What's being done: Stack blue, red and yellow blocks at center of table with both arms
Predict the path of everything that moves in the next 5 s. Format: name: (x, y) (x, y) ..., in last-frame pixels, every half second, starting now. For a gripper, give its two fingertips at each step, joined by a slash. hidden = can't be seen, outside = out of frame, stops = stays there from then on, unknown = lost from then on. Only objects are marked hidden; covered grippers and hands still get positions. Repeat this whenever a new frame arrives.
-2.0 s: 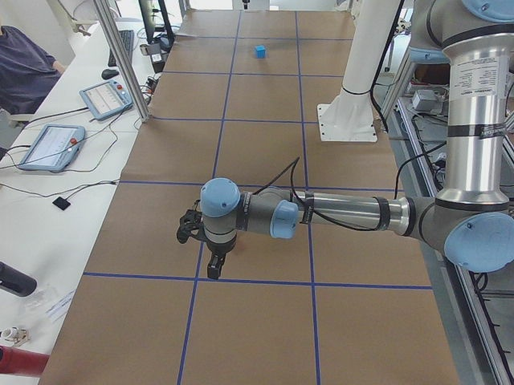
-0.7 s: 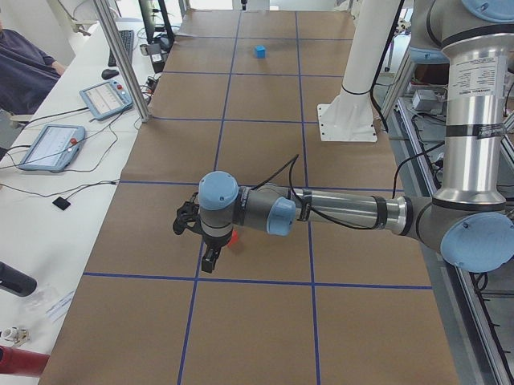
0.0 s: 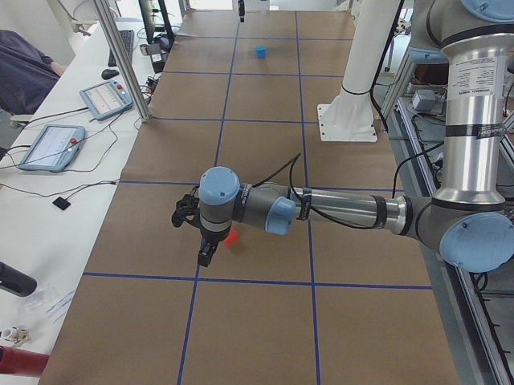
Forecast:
blue block: (260, 52) (260, 52) (260, 52) (260, 52) (260, 52) (249, 54) (233, 57) (232, 77) (236, 100) (240, 112) (243, 116)
robot's right gripper: (243, 24)/(242, 18) (256, 37)/(253, 32) (260, 48)/(257, 42) (263, 53)/(259, 47) (264, 55)/(259, 49) (259, 54)/(257, 51) (236, 58)/(234, 54) (227, 85)/(226, 80) (237, 109)/(237, 103) (242, 116)/(242, 110) (244, 120)/(244, 114)

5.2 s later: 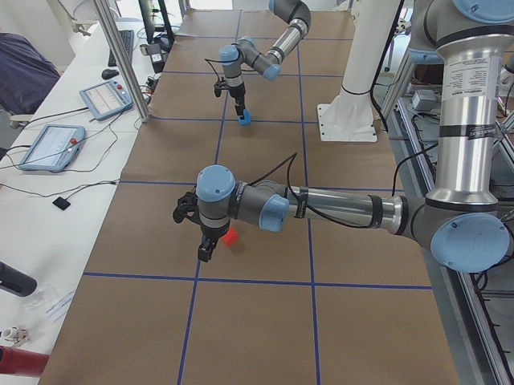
red block: (228, 235) (228, 235) (228, 235) (228, 235) (228, 235) (228, 235) (229, 236) (228, 222) (230, 191) (235, 152) (240, 112)
robot's left gripper: (208, 257)/(221, 232) (206, 248)/(216, 224) (213, 229)/(215, 206) (223, 235)/(217, 213) (232, 236)/(224, 217) (234, 244)/(226, 225) (234, 246)/(226, 228) (230, 231)/(226, 220) (223, 191)/(222, 180) (232, 134)/(232, 125) (243, 113)/(241, 106)
robot's right gripper: (244, 120)/(244, 112) (233, 111)/(235, 101) (223, 88)/(226, 80) (220, 78)/(222, 70) (219, 75)/(220, 67) (219, 75)/(220, 67) (218, 74)/(220, 66) (219, 67)/(220, 60) (218, 51)/(219, 45) (224, 34)/(223, 27) (232, 28)/(230, 21)

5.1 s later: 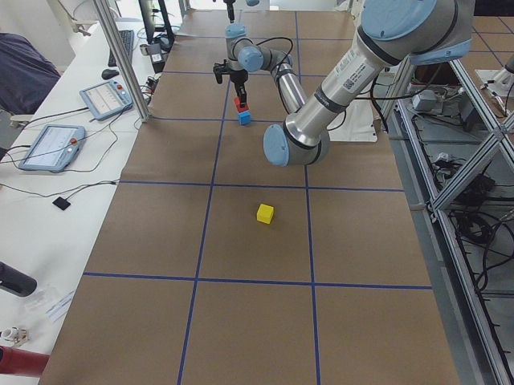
robot's left gripper: (243, 109)/(240, 102) (240, 104)/(236, 98) (243, 108)/(239, 102) (243, 110)/(240, 104) (245, 111)/(241, 105) (245, 111)/(242, 105) (245, 111)/(241, 104) (244, 111)/(238, 101) (240, 106)/(235, 94) (249, 136)/(251, 121) (255, 183)/(260, 166)

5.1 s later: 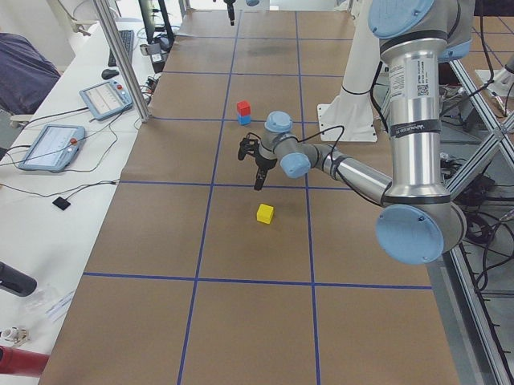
yellow block: (265, 213) (265, 213) (265, 213) (265, 213) (264, 209) (263, 201) (256, 179) (247, 139) (244, 104) (242, 94) (239, 96)
robot's left gripper: (256, 190)/(261, 173) (259, 205)/(264, 188) (260, 214)/(264, 196) (260, 218)/(264, 201) (260, 222)/(264, 204) (263, 213)/(265, 202) (253, 190)/(254, 179) (240, 134)/(239, 125) (243, 100)/(241, 93) (239, 99)/(236, 92) (239, 101)/(235, 95)

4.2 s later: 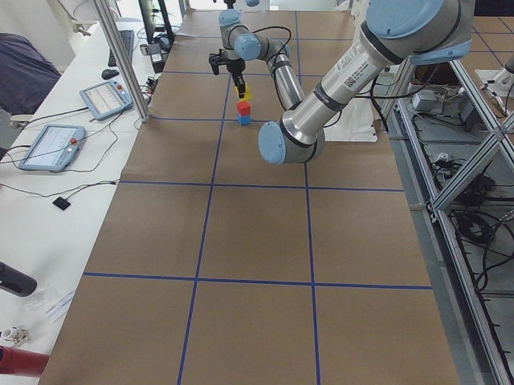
robot's left gripper: (242, 99)/(239, 92) (239, 100)/(235, 93) (239, 101)/(235, 95) (241, 103)/(237, 97) (243, 105)/(239, 99) (243, 105)/(239, 98) (243, 105)/(238, 98) (243, 106)/(237, 96) (240, 101)/(235, 88) (242, 135)/(244, 120) (221, 189)/(230, 172)

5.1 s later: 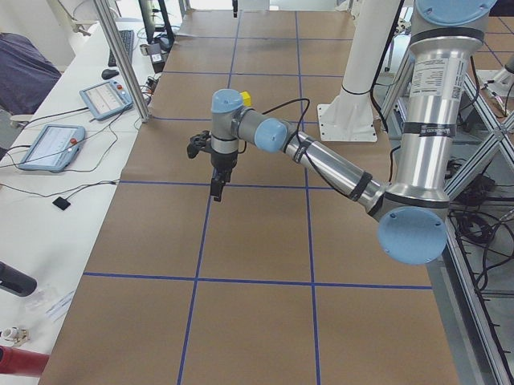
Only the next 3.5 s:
robot's left gripper: (217, 201)/(226, 183) (203, 246)/(219, 224) (205, 262)/(220, 238) (211, 288)/(224, 261) stops
robot's right gripper: (236, 20)/(235, 13) (243, 18)/(243, 12) (248, 14)/(249, 8) (249, 11)/(250, 6) (249, 10)/(251, 5) (250, 7)/(252, 2) stops

